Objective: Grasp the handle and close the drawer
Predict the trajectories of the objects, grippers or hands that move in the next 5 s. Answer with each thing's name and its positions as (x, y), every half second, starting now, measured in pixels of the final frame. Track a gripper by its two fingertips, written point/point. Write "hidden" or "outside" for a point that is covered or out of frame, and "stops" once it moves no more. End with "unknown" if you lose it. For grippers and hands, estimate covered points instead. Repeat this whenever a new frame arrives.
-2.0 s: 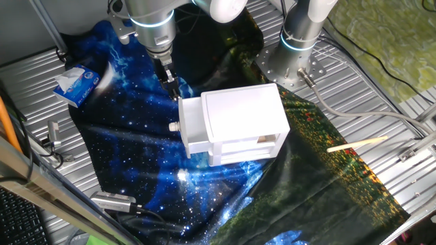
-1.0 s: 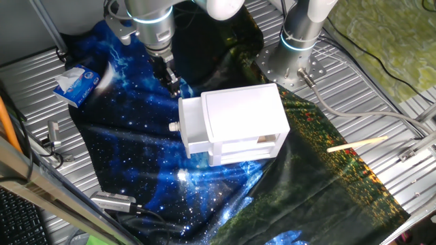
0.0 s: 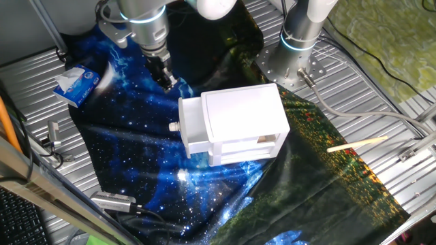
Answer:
gripper: (166, 92)/(166, 92) (154, 98)/(154, 98) (139, 111)/(139, 111) (130, 126)/(130, 126) (134, 130)/(134, 130) (140, 138)/(139, 137) (149, 138)/(148, 133) (157, 137)/(155, 132) (162, 137)/(160, 129) (166, 136)/(163, 127) (168, 136)/(165, 127)

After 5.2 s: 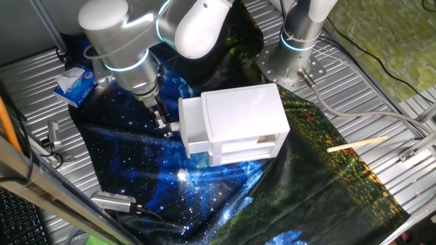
gripper: (169, 135)/(166, 126) (170, 133)/(168, 128) (169, 132)/(169, 130) (172, 131)/(172, 131) (174, 130)/(174, 130) (175, 131)/(174, 129) (176, 135)/(173, 125) (178, 133)/(175, 123) stops

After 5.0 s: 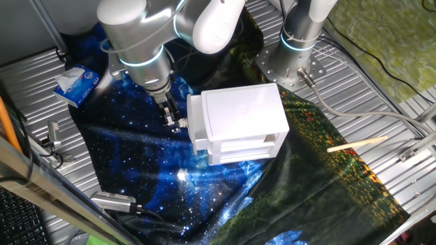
gripper: (177, 130)/(176, 125) (177, 130)/(176, 125) (177, 131)/(176, 123) (172, 132)/(168, 118) (147, 131)/(145, 116) (146, 130)/(143, 116) (153, 134)/(150, 119) (158, 135)/(155, 121) stops

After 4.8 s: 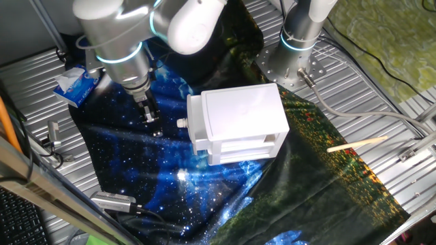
gripper: (159, 134)/(156, 120) (164, 137)/(161, 122) (172, 135)/(168, 121) (176, 132)/(174, 122) (179, 132)/(176, 122) (180, 132)/(177, 122) (181, 131)/(178, 121) (181, 131)/(179, 121) (181, 130)/(180, 124) (182, 130)/(181, 124) (186, 130)/(185, 124)

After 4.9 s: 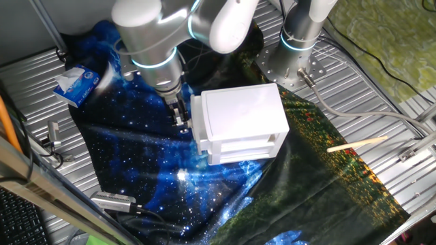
white plastic drawer with knob: (232, 122) (237, 121) (240, 120) stops
gripper: (185, 130)/(183, 124) (189, 129)/(188, 123) (193, 128)/(191, 122) (195, 128)/(193, 122) (195, 128)/(194, 122) (196, 129)/(194, 123) (196, 129)/(194, 123) (196, 131)/(194, 122) (192, 131)/(187, 117) (176, 131)/(171, 118) (167, 125)/(166, 122)

